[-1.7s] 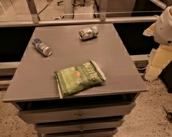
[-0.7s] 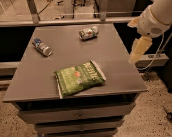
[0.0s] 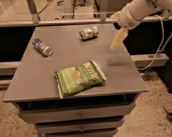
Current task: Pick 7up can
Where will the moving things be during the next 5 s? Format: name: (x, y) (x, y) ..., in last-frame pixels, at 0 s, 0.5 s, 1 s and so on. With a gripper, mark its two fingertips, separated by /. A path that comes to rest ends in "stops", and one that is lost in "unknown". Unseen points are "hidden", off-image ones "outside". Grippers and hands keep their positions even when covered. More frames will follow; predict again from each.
robot gripper: (112, 49)/(111, 17) (107, 44)/(107, 15) (101, 41)/(104, 12) (95, 39)/(100, 11) (85, 37)/(94, 12) (82, 39)/(90, 15) (83, 41)/(90, 19) (83, 40)/(88, 23) (83, 38)/(86, 26) (83, 38)/(86, 26) (84, 35)/(86, 24)

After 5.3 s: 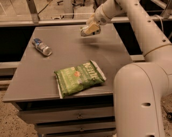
white and green 7up can: (90, 31) (91, 31) (87, 39) (85, 42) (84, 43) (84, 43) (84, 43) (84, 42) (84, 41) (83, 42) (84, 37)
robot gripper: (85, 33)/(87, 23) (86, 33)/(87, 24) (84, 40)/(84, 32) (81, 42)/(81, 35) (81, 43)/(80, 36) (83, 47)/(82, 33) (85, 50)/(83, 30) (86, 51)/(83, 30) (85, 51)/(82, 33) (83, 48)/(81, 35) (83, 42)/(83, 31)

